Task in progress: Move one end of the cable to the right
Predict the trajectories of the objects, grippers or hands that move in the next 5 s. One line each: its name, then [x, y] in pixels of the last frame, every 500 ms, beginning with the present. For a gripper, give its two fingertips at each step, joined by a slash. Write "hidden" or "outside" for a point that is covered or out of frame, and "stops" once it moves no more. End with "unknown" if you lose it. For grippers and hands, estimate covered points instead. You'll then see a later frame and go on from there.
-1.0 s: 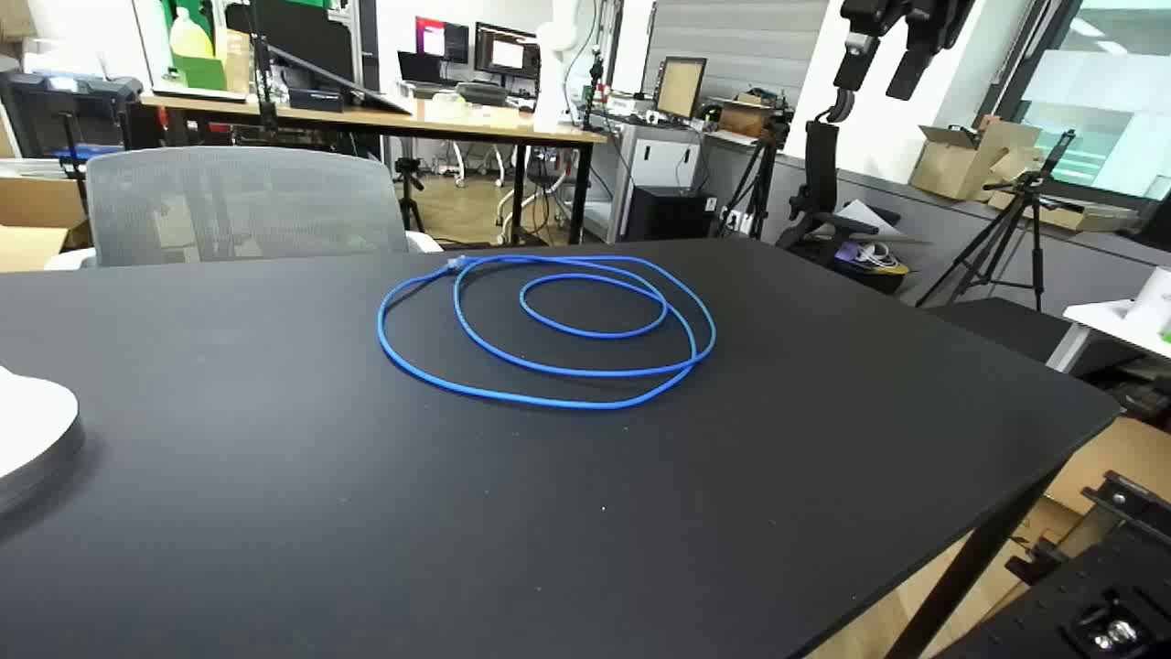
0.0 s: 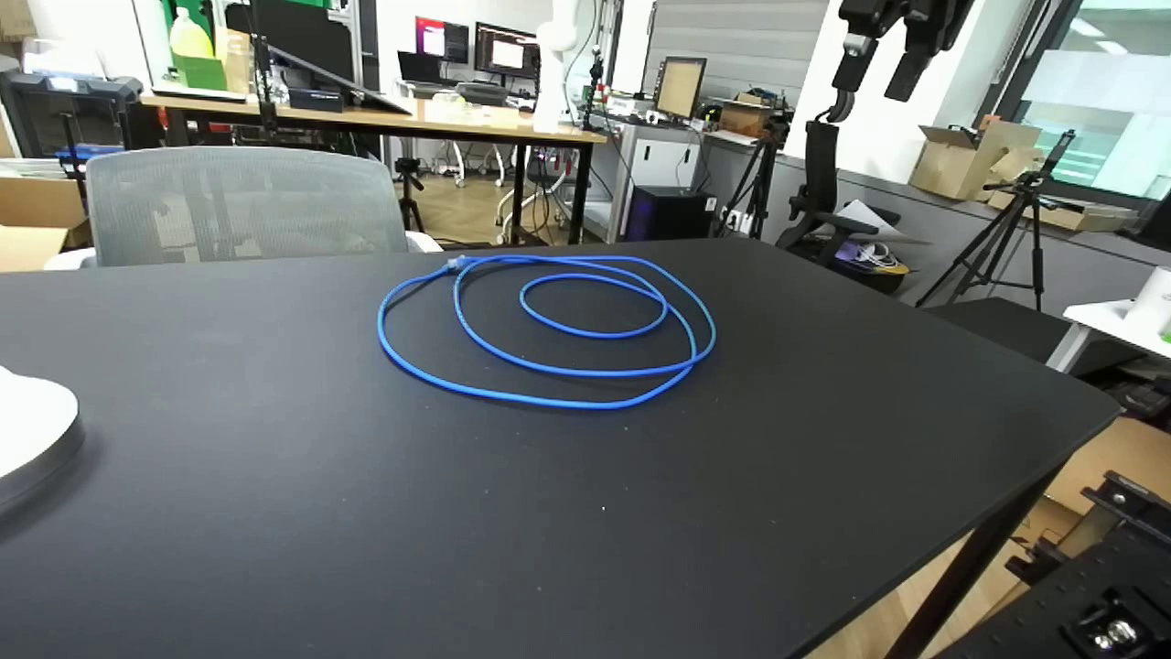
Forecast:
gripper: [893, 96]/[847, 89] [849, 115]/[808, 111] [769, 143]/[737, 138] [762, 153]/[730, 148] [753, 195]/[720, 199] [728, 219]/[696, 229] [707, 224]/[672, 235] [695, 247]/[659, 254] [691, 254]/[655, 261] [686, 268]/[651, 276] [676, 279]/[655, 284]

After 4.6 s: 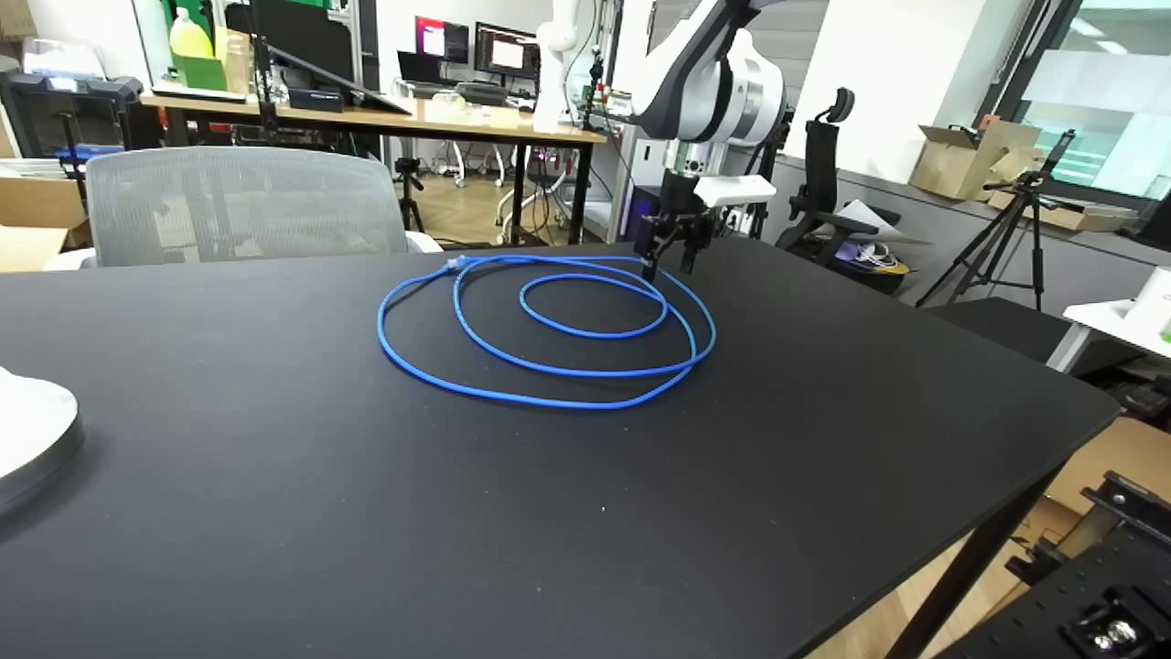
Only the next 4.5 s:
blue cable: [547, 331] [550, 330] [553, 329] [555, 320] [567, 317] [579, 322] [569, 321] [554, 322] stops
gripper: [684, 272]/[650, 280] [674, 280]/[658, 284] [678, 279]/[675, 280] [697, 253]/[694, 253] [747, 242]/[743, 241] [789, 280]/[786, 277] [749, 303]/[747, 300] [724, 306]/[713, 290] [824, 260]/[762, 230] [908, 132]/[816, 127]

